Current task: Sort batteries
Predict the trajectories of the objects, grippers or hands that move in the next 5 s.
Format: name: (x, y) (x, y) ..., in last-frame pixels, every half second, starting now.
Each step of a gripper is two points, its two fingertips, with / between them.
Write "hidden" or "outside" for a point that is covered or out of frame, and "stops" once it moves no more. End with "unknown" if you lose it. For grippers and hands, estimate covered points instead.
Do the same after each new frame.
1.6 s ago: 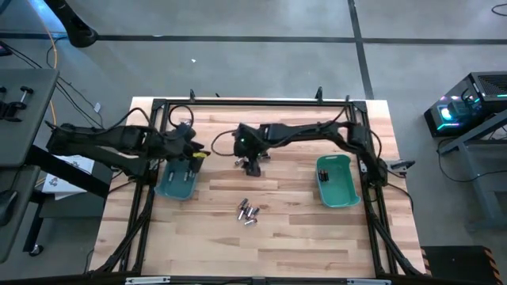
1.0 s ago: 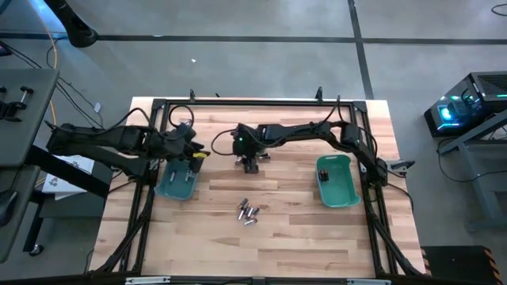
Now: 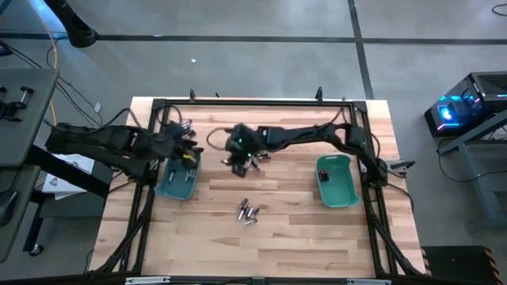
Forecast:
silver battery: (225, 162) (217, 139) (212, 126) (212, 131) (212, 133) (211, 133) (211, 134) (210, 135) (178, 165) hidden hidden
robot's left gripper: (197, 143)/(203, 148) (195, 126)/(197, 135) (209, 120)/(211, 134) (216, 125)/(217, 136) (214, 126)/(214, 133) (214, 127)/(215, 134) (214, 131)/(214, 133) (209, 130)/(209, 132) (187, 160)/(189, 160) (175, 176)/(177, 176) (179, 170)/(180, 171)
robot's right gripper: (227, 162)/(227, 162) (211, 128)/(211, 127) (214, 134)/(214, 133) (214, 136)/(214, 134) (214, 135)/(214, 134) (214, 135)/(214, 134) (214, 137)/(212, 132) (223, 144)/(222, 135) (226, 143)/(227, 135) stops

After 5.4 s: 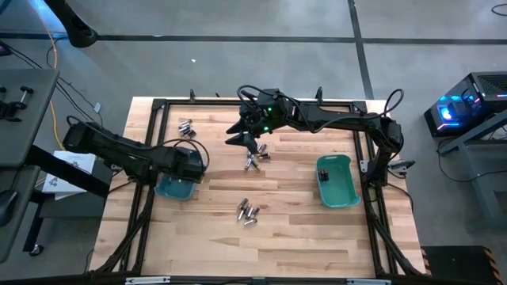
silver battery: (248, 164) (248, 164) (248, 164) (248, 164) (248, 164) hidden (252, 163) hidden hidden (212, 155) (213, 110)
silver and black battery: (255, 164) (255, 164) (255, 164) (255, 164) hidden hidden (257, 165) hidden hidden (269, 169) (272, 170)
robot's left gripper: (182, 173)/(183, 174) (180, 176)/(182, 177) (179, 173)/(186, 175) (186, 165)/(194, 166) (191, 153)/(199, 156) (192, 153)/(200, 156) (193, 153)/(200, 157) (193, 153)/(200, 157) (192, 153)/(199, 157) (193, 141)/(198, 146) (199, 123)/(201, 130)
robot's right gripper: (226, 142)/(227, 133) (226, 142)/(227, 134) (226, 142)/(227, 133) (243, 148)/(245, 139) (251, 174)/(248, 164) (251, 172)/(246, 163) (252, 163)/(247, 155) (254, 168)/(251, 162) (247, 171)/(246, 171) (213, 156)/(213, 156) (213, 111)/(213, 110)

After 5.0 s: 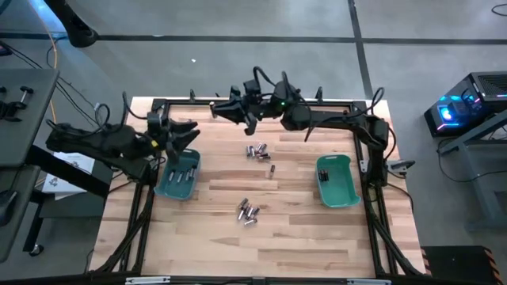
silver battery: (213, 110) (211, 120) (209, 123) (210, 123) (205, 131) (198, 143) hidden hidden hidden hidden hidden
robot's left gripper: (199, 123)/(201, 130) (211, 119)/(215, 129) (213, 123)/(215, 129) (214, 127)/(215, 128) (217, 136)/(217, 138) (203, 149)/(204, 151) (177, 180)/(179, 180) (177, 187)/(178, 187) (180, 183)/(182, 183) stops
robot's right gripper: (213, 111)/(213, 110) (211, 122)/(210, 122) (210, 123)/(210, 123) (209, 124)/(209, 122) (210, 130)/(207, 125) (222, 113)/(217, 106) (220, 121)/(217, 114) stops

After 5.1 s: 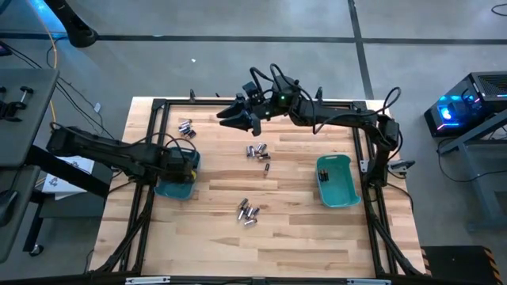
silver battery: (248, 151) (248, 151) (248, 151) (247, 152) (238, 155) hidden hidden (204, 149) hidden hidden (193, 139)
robot's left gripper: (179, 181)/(185, 182) (193, 167)/(197, 168) (207, 150)/(211, 153) (208, 151)/(211, 154) (208, 151)/(211, 154) (208, 152)/(211, 156) (209, 154)/(212, 157) (209, 154)/(212, 158) (208, 152)/(212, 155) stops
robot's right gripper: (221, 121)/(218, 115) (244, 144)/(242, 134) (247, 154)/(245, 145) (249, 159)/(247, 150) (241, 165)/(241, 157) (228, 155)/(226, 145) (217, 158)/(218, 149) (229, 150)/(230, 141) (250, 152)/(255, 145) (248, 159)/(255, 153) (248, 164)/(249, 163)

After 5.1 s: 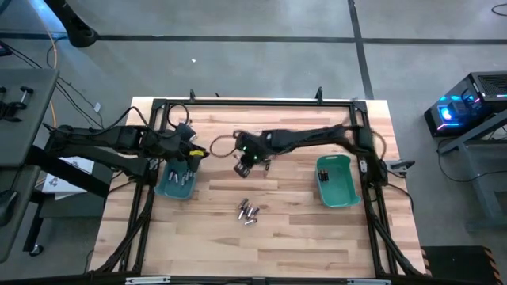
robot's left gripper: (206, 150)/(209, 153) (208, 129)/(208, 137) (215, 113)/(215, 126) (229, 116)/(228, 126) (228, 121)/(226, 129) (228, 127)/(227, 129) (207, 140)/(208, 141) (181, 179)/(183, 179) (178, 178)/(180, 178) (178, 179)/(179, 179) (175, 181)/(181, 181)
robot's right gripper: (242, 160)/(243, 160) (234, 128)/(235, 127) (224, 123)/(224, 122) (224, 132)/(224, 131) (224, 128)/(224, 127) (224, 134)/(224, 130) (246, 125)/(250, 115) (249, 123)/(253, 113) stops

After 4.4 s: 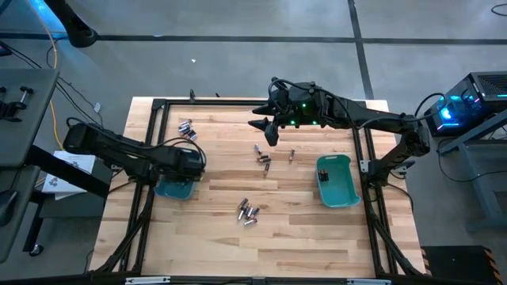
silver battery: (257, 150) hidden hidden hidden hidden hidden (240, 145) (224, 152) stops
robot's left gripper: (178, 179)/(179, 179) (175, 180)/(181, 180) (187, 173)/(192, 174) (201, 147)/(205, 149) (202, 148)/(206, 149) (202, 147)/(206, 150) (212, 146)/(215, 152) (228, 142)/(230, 154) (228, 146)/(230, 154) stops
robot's right gripper: (249, 123)/(253, 113) (249, 123)/(253, 113) (255, 134)/(258, 125) (258, 158)/(264, 152) (257, 151)/(262, 146) (260, 154)/(261, 153) (241, 150)/(241, 149) (230, 154)/(230, 153) stops

